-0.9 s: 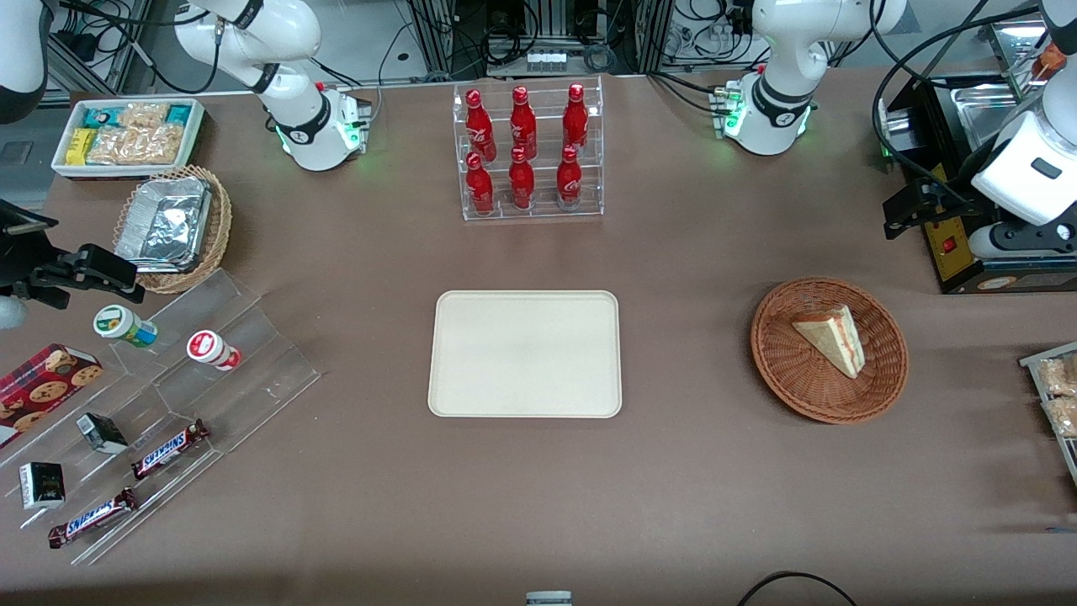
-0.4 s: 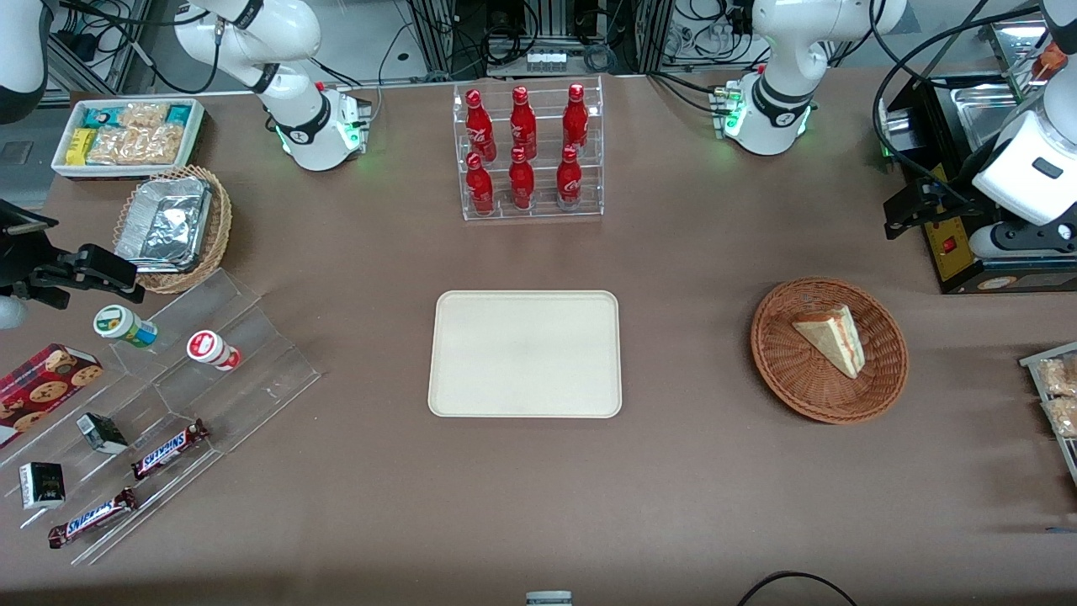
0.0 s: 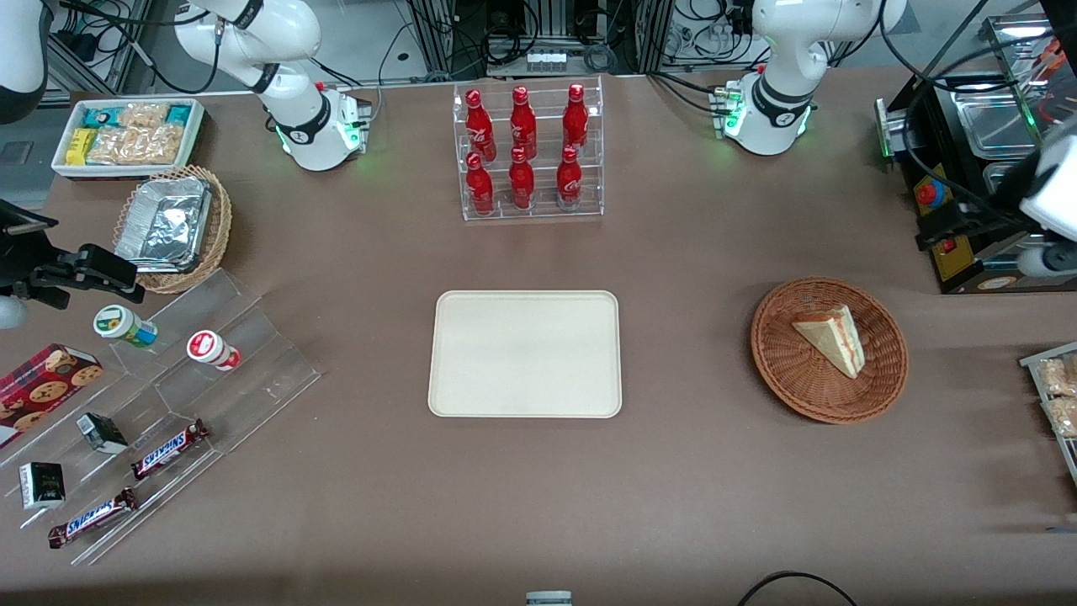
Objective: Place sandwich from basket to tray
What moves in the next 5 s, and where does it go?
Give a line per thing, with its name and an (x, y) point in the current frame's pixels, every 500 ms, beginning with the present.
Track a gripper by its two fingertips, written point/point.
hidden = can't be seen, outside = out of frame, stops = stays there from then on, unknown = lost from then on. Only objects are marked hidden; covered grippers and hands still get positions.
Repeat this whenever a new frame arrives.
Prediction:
triangular sandwich: (833, 338) (833, 338) (833, 338) (833, 338) (833, 338) (833, 338) (834, 340) (834, 343) (777, 356) (662, 369) (595, 365)
gripper: (924, 244)/(994, 234) (925, 270)/(984, 248) (902, 310)/(940, 276) (864, 323)/(890, 288) (844, 341)/(869, 307) (835, 345)/(860, 311) (818, 343)/(836, 321) (831, 336)/(845, 320) (772, 345)/(785, 336) (649, 357)/(663, 353) (570, 343)/(583, 342)

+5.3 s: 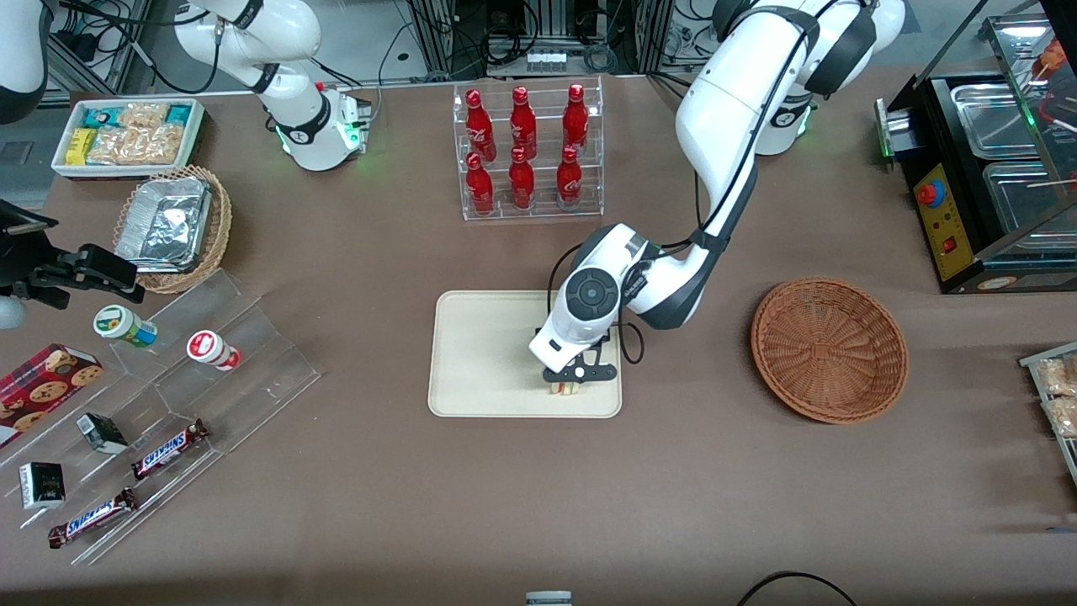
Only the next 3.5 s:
gripper: (562, 346)/(574, 345) (563, 347)/(577, 346) (548, 355)/(590, 349) (648, 367)/(701, 354) (788, 352)/(844, 332) (863, 280)/(926, 263) (883, 231)/(955, 231) (874, 228)/(944, 234)

